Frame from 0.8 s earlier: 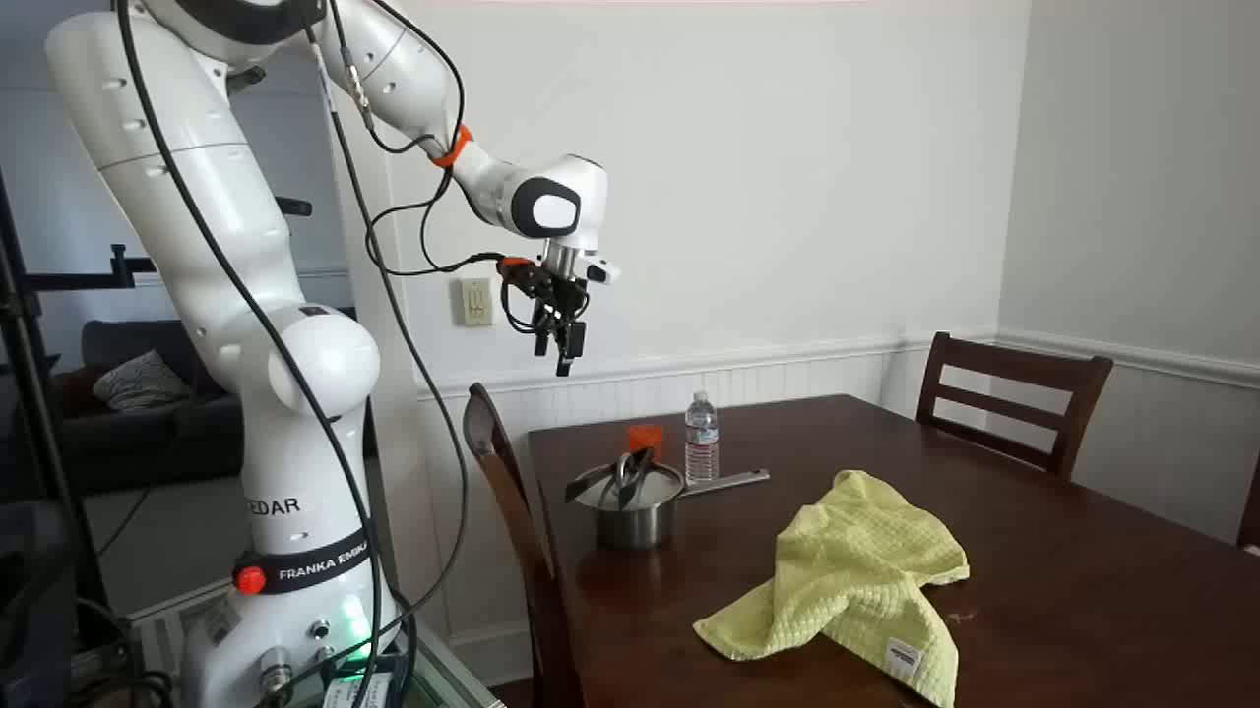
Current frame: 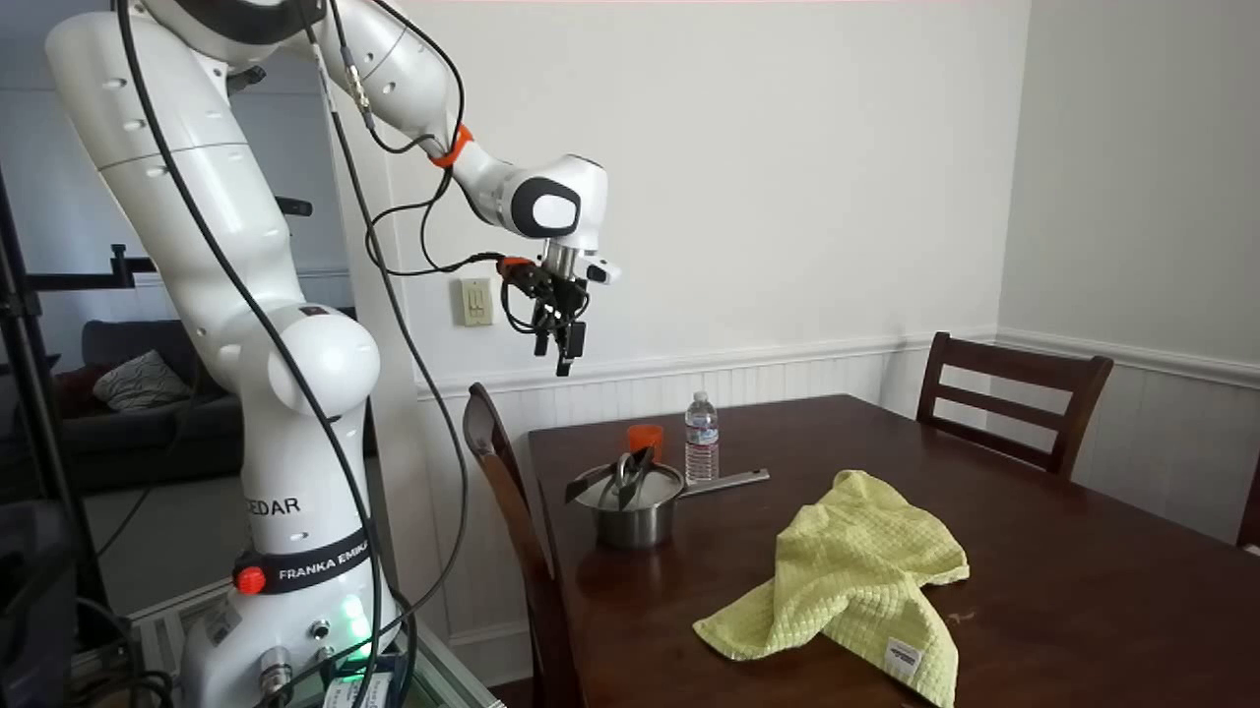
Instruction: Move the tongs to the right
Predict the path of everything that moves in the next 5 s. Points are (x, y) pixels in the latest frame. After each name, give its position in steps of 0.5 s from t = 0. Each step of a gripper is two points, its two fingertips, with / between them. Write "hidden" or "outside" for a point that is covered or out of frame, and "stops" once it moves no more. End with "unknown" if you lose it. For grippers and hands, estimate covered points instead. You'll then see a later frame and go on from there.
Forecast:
gripper: (563, 376)/(543, 357) (563, 376)/(543, 357) (563, 376)/(543, 357) (571, 375)/(551, 357) (652, 378)/(635, 363) (633, 396)/(615, 386) (633, 412)/(613, 404) (643, 431)/(609, 428) (669, 418)/(624, 416) stops

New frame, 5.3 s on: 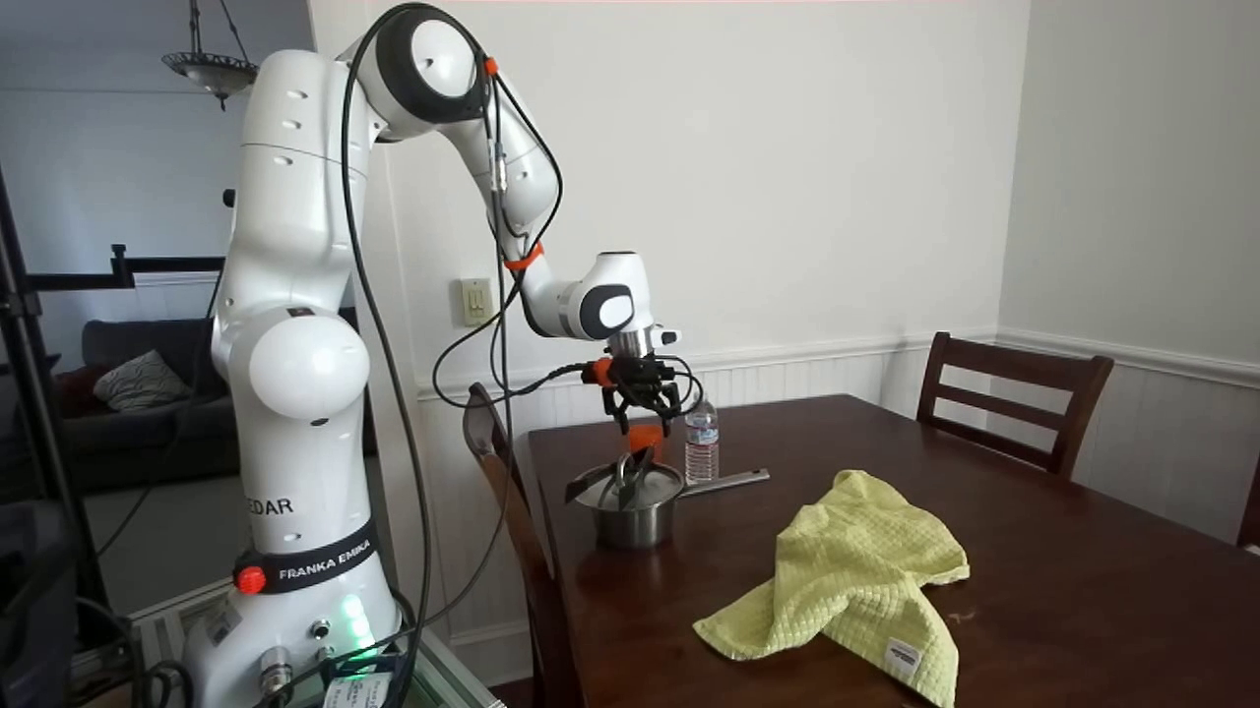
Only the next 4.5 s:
black and steel tongs: (614, 478) (614, 478) (614, 479) (615, 477) (623, 469) (637, 459) (660, 493) (661, 524) (665, 537) (703, 551)
gripper: (666, 434)/(628, 433) (663, 455)/(638, 453) (652, 456)/(638, 455) (646, 441)/(632, 440) (646, 418)/(632, 418) (652, 389)/(637, 391) (693, 402)/(677, 403) (704, 434)/(688, 431) (713, 469)/(702, 458) (766, 498)/(758, 476)

